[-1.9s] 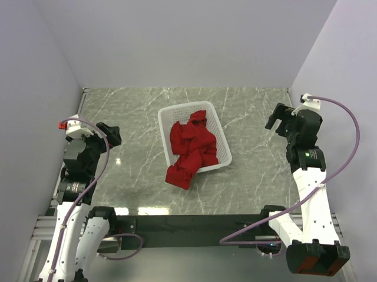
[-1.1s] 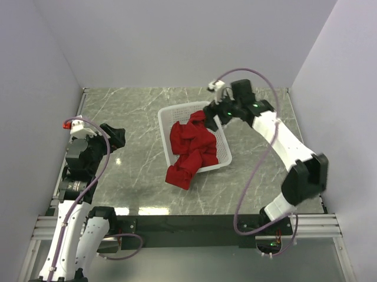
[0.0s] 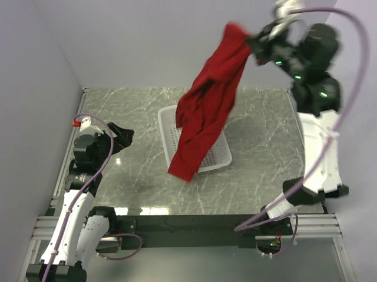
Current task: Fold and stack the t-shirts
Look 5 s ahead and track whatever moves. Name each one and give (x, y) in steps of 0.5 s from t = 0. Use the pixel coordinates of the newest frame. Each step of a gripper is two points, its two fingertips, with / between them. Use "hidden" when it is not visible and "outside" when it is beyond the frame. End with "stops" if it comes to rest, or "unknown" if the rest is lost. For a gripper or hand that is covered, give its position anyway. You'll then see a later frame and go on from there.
red t-shirt: (206, 105) (257, 114) (268, 122) (249, 124) (248, 131) (246, 133) stops
white perforated plastic basket: (194, 137) (194, 137) (194, 137) (194, 137) (194, 137) (192, 137) (190, 137) (182, 135) (138, 119) (110, 110) (106, 110)
robot's left gripper: (117, 138)/(132, 131) (118, 138)/(134, 132) (118, 140)/(133, 134) (118, 141)/(133, 135) (123, 142)/(137, 136) (143, 150)/(156, 144) (161, 147)/(172, 143) (149, 140)/(151, 139) (108, 124)/(110, 123) (78, 115)/(85, 115) (59, 108)/(81, 104)
robot's right gripper: (244, 37)/(244, 37) outside (278, 61)/(278, 61) (275, 85)/(275, 85) (249, 114)/(265, 110) (232, 156)/(242, 150) (232, 152)/(241, 145) (234, 150)/(243, 144) (233, 151)/(242, 144) (234, 151)/(242, 145) (242, 141)/(253, 137)

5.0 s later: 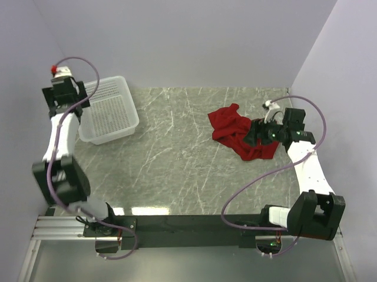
red t-shirt: (244, 133) (244, 133) (244, 133) (243, 132) (239, 131) (231, 133) (226, 135) (227, 131) (218, 116) (214, 98) (229, 86)
robot's left gripper: (57, 106)/(79, 101) (100, 114)/(118, 108) (135, 127)/(150, 126) (153, 131)/(167, 132) (175, 135)/(189, 138) (181, 117)/(192, 128) (203, 126)/(211, 141) (213, 127)/(220, 136) (207, 119)/(207, 119) (180, 73)/(180, 73) (182, 90)/(182, 90)
robot's right gripper: (243, 139)/(255, 136) (258, 129)/(271, 130) (256, 135)/(263, 135) (262, 133)/(262, 133) (242, 115)/(242, 115) (234, 90)/(234, 90) (224, 84)/(224, 84) (226, 78)/(226, 78) (256, 58)/(256, 58) (302, 29)/(302, 29) (330, 38)/(330, 38)

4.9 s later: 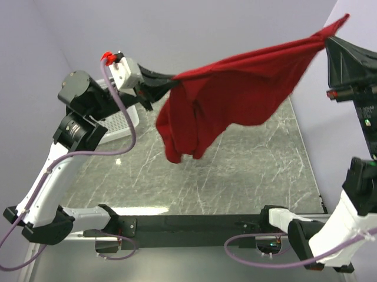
red t-shirt: (230, 93) (228, 69) (227, 46) (212, 111) (204, 153) (204, 157) (204, 160) (204, 159) (221, 149) (234, 142) (234, 142)
robot's left gripper: (180, 78)/(180, 78) (188, 82)/(188, 82) (186, 40)/(186, 40) (194, 138)/(194, 138) (190, 180)/(194, 185) (167, 147)/(181, 150) (156, 150)/(170, 148) (154, 151)/(167, 147) (155, 149)/(167, 146) (162, 139)/(173, 136) (157, 137)/(170, 134)
robot's right gripper: (330, 31)/(330, 31) (295, 35)/(295, 35) (302, 9)/(302, 9) (271, 128)/(271, 128) (255, 173)/(270, 160) (229, 143)/(236, 137) (215, 131)/(224, 128) (216, 137)/(216, 137) (264, 121)/(264, 121) (264, 124)/(275, 123) (207, 165)/(208, 155)

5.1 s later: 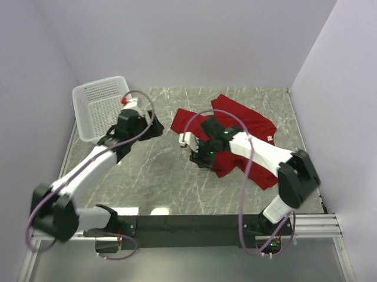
red t-shirt: (234, 142) (234, 142) (234, 142) (234, 142) (234, 142) (234, 142) (222, 147) (219, 148) (220, 149) (220, 149) (215, 151)
robot's left gripper: (146, 131)/(163, 127) (117, 147)/(136, 140) (121, 151)/(139, 144) (125, 156)/(142, 149) (127, 159)/(143, 151) (127, 158)/(144, 151) (134, 157)/(150, 152) (144, 162)/(158, 156) (155, 153)/(164, 144) (166, 149)/(166, 149) (166, 134)/(166, 134)
robot's right gripper: (200, 166)/(201, 156) (192, 156)/(194, 154) (178, 144)/(178, 144) (197, 157)/(200, 149) (192, 160)/(195, 154) (194, 158)/(194, 158) (178, 146)/(178, 146) (178, 149)/(178, 149) (181, 169)/(181, 169) (177, 167)/(177, 167) (165, 176)/(165, 176)

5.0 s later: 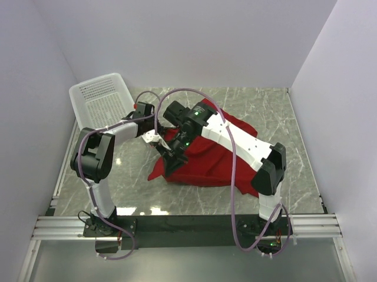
red t-shirt: (214, 152) (208, 158) (208, 158) (208, 158) (209, 158) (211, 156) (215, 152) (219, 149) stops
robot's left gripper: (167, 133)/(167, 133) (162, 127)/(167, 123) (150, 158)/(160, 153) (147, 178)/(157, 172) (149, 186)/(160, 180) (156, 187)/(157, 186) (157, 178)/(157, 178) (153, 169)/(158, 166) (153, 173)/(160, 169) (151, 170)/(160, 166) (141, 163)/(155, 157)
robot's right gripper: (165, 177)/(165, 177) (173, 158)/(173, 151) (229, 152)/(235, 148) (232, 116)/(241, 114) (234, 120)/(240, 119) (238, 114)/(238, 114) (268, 105)/(268, 105) (260, 110)/(271, 110) (251, 163)/(255, 155) (246, 187)/(249, 178) (243, 181)/(245, 176)

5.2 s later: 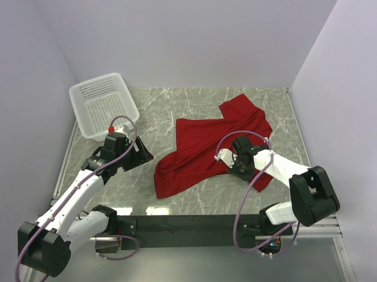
red t-shirt: (220, 147) (220, 148) (221, 151) (222, 152) (222, 152) (222, 153) (223, 156) (224, 159) stops
robot's left gripper: (139, 163)/(153, 157) (139, 165)/(153, 159) (140, 166)/(154, 160) (142, 166)/(155, 160) (142, 168)/(155, 162) (142, 168)/(155, 162) (143, 168)/(156, 162) (156, 140)/(167, 136) (173, 123)/(180, 120) (178, 122)/(181, 121) (176, 121)/(176, 121)
robot's right gripper: (243, 179)/(244, 177) (242, 179)/(242, 179) (242, 187)/(242, 187) (242, 195)/(242, 193) (241, 194)/(241, 194) (238, 199)/(238, 199) (228, 217)/(225, 210) (238, 135)/(244, 132) (247, 124)/(254, 124) (250, 122)/(256, 123) (251, 105)/(259, 107)

